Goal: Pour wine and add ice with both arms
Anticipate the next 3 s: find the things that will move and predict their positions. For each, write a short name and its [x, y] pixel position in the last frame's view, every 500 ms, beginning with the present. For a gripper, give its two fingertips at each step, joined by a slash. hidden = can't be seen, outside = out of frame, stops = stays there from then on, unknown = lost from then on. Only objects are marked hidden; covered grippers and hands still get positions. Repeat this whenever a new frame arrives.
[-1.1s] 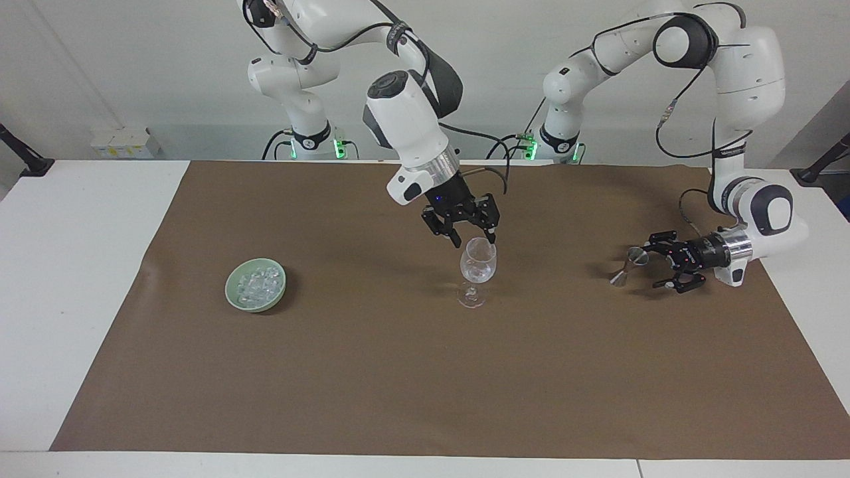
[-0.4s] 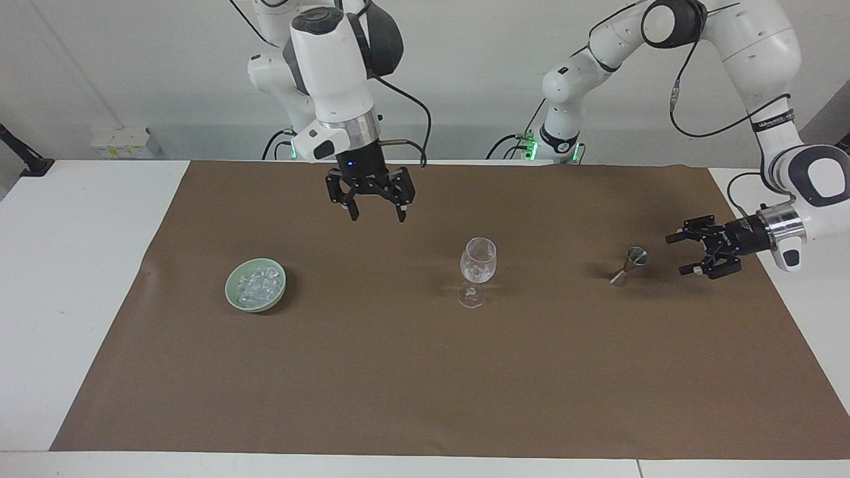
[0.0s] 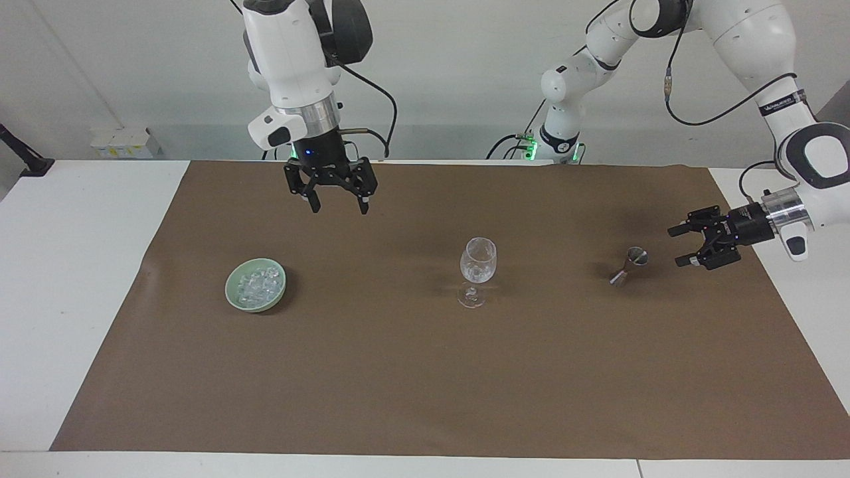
robot's left gripper: [675, 255]/[672, 229] [676, 237]/[684, 216] [672, 203]/[698, 187] [668, 195]/[705, 188] [663, 195]/[701, 189] [651, 199]/[690, 193] [650, 197]/[691, 193]
robot's right gripper: [297, 204]/[342, 207] [243, 184]/[291, 189] [208, 161]/[257, 166] [200, 163]/[249, 167] [203, 165]/[252, 169] stops

